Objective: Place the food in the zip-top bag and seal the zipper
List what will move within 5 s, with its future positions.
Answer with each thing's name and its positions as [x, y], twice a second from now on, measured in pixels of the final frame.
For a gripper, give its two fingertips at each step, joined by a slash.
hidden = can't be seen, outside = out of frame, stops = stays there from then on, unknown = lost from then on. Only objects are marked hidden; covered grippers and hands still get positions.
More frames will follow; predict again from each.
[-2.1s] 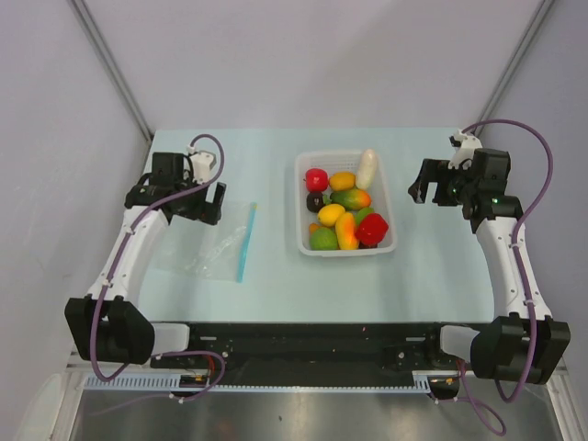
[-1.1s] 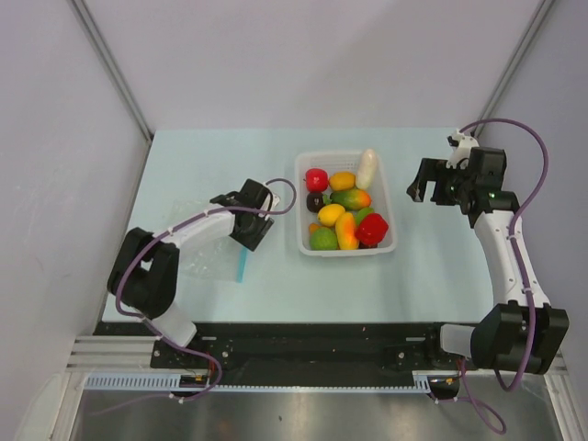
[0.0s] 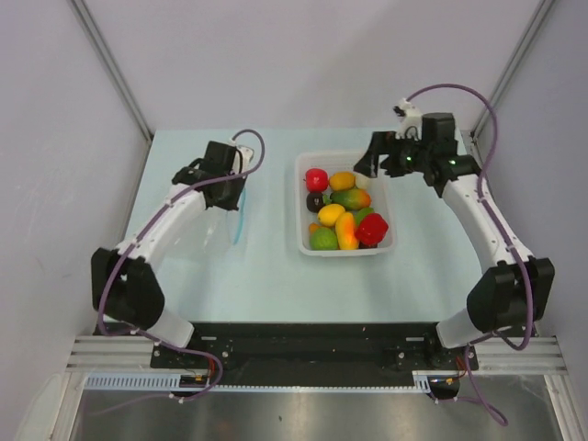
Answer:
clear zip-top bag with blue zipper: [210, 227] [225, 208] [229, 207] [235, 213] [242, 225] [257, 226] [267, 227] stops
left gripper: [238, 208]/[235, 209] [237, 206]/[234, 208] [229, 198]/[226, 201] [213, 202]/[211, 205] [216, 214]/[214, 217] [239, 215]/[238, 218] [256, 219]/[255, 222] stops
right gripper: [357, 171]/[386, 174] [269, 172]/[297, 168] [250, 194]/[267, 193] [259, 206]/[263, 207] [276, 217]/[280, 217] [298, 206]/[306, 208] [320, 193]/[334, 197] [359, 224]/[375, 222] [355, 233]/[381, 237] [361, 235]/[395, 236] [365, 241]/[398, 236]

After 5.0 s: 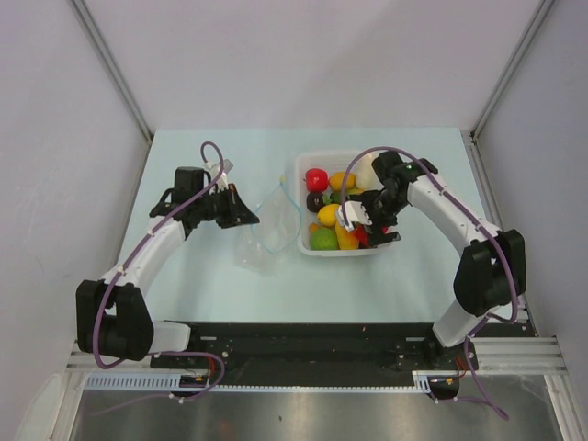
red bell pepper: [370, 231] [367, 225] [329, 182] [269, 198] [264, 227] [262, 241] stops
white radish with green leaves: [367, 170] [367, 170] [367, 170] [367, 170] [367, 170] [367, 170] [367, 170] [366, 170] [354, 163] [312, 146] [271, 204]
right gripper: [366, 242]/[399, 237] [361, 235]/[389, 230] [329, 187]/[349, 195] [267, 197]/[290, 200] [275, 197]/[300, 198] [318, 166]/[341, 171] [358, 155]/[378, 156] [358, 161]/[375, 161] [349, 154]/[362, 156] [311, 129]/[322, 137] [266, 193]/[277, 183]

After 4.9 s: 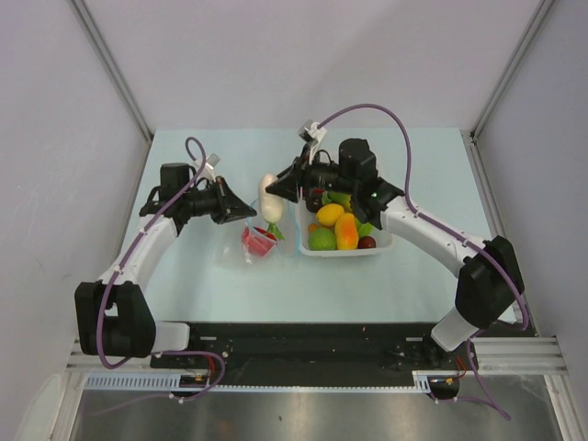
clear zip-top bag with blue zipper: [260, 232] [259, 231] [258, 231] [257, 231] [257, 231] [257, 231] [260, 226] [261, 213] stops
red bell pepper: [259, 241] [257, 238] [256, 238] [253, 238] [252, 239] [252, 239] [256, 237] [272, 233] [270, 238] stops
white radish with green leaves: [271, 202] [268, 214] [265, 214] [263, 222] [263, 223] [263, 223] [267, 221] [279, 214] stops
left gripper: [256, 212]/[255, 215] [255, 209]/[255, 212] [254, 209]/[253, 211] [251, 209]/[250, 211] [251, 209]/[250, 212] [251, 209]/[250, 212] [248, 206]/[247, 209] [227, 198]/[227, 201] [229, 210]/[228, 212] stops
right gripper: [266, 189]/[277, 180] [263, 211]/[272, 195] [265, 216]/[274, 189] [270, 225]/[281, 187] [295, 233]/[313, 236] [290, 230]/[306, 235] [285, 218]/[290, 221] [287, 188]/[292, 190] [288, 184]/[304, 186] [312, 202]/[330, 203] [307, 232]/[326, 227]

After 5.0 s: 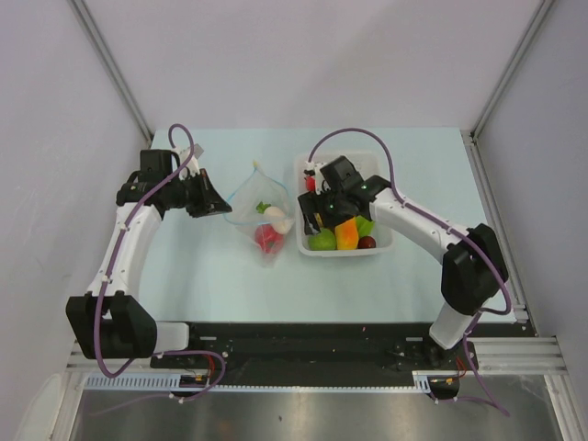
round green fruit: [322, 240] [322, 239] [331, 216] [264, 184] [255, 209] [254, 213] stops
yellow-orange mango: [346, 232] [355, 233] [355, 232] [355, 232] [355, 232] [355, 232] [354, 225] [353, 218] [334, 200] [253, 184] [271, 202]
right gripper: [307, 233]/[325, 228] [310, 242]/[335, 235] [319, 219]/[343, 215] [258, 197]/[279, 203] [264, 212]/[281, 214] [327, 197]/[347, 195] [334, 200]/[353, 200] [340, 203]/[359, 204] [324, 199]/[344, 202] [246, 199]/[267, 204] [246, 207]/[269, 222]

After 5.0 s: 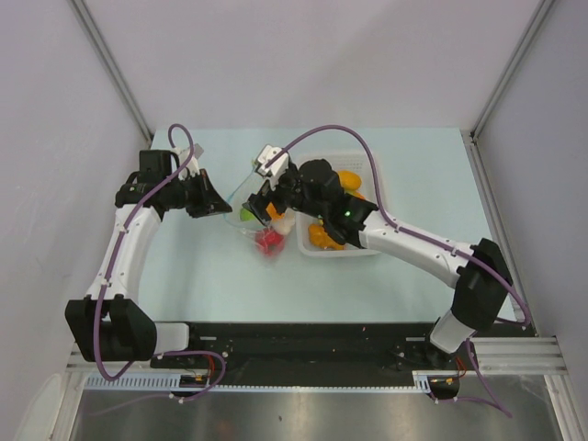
yellow lemon: [331, 215] [331, 215] [331, 215] [331, 212] [324, 199] [284, 207] [255, 219] [255, 234] stops
right gripper: [246, 208]/[269, 222] [317, 184]/[337, 191] [325, 212]/[342, 213] [324, 217]/[342, 223] [325, 198]/[340, 213] [282, 208]/[303, 216] [267, 202]/[291, 207] [318, 175]/[339, 182] [341, 201]/[359, 206] [347, 212]/[370, 211] [348, 220]/[377, 219]

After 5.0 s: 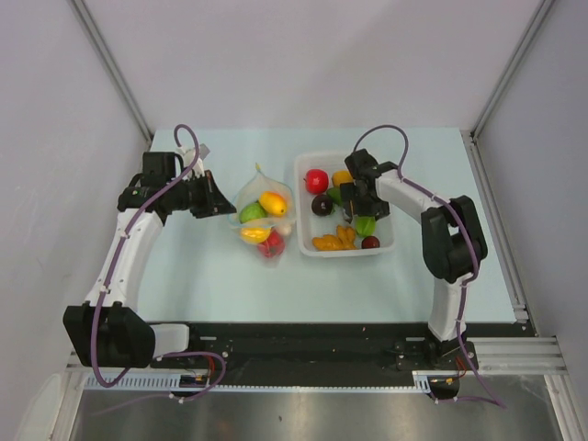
green starfruit: [365, 223] [362, 223] [308, 150] [282, 176] [257, 203] [254, 206] stops
right gripper: [348, 220]/[377, 219] [353, 217]/[373, 219] [300, 153]/[318, 164] [307, 169]/[326, 180] [317, 186]/[336, 196] [333, 230]/[349, 229] [338, 234]/[352, 230] [341, 233]/[352, 229] [342, 232]/[356, 229] [343, 234]/[359, 232] [328, 241]/[353, 242]

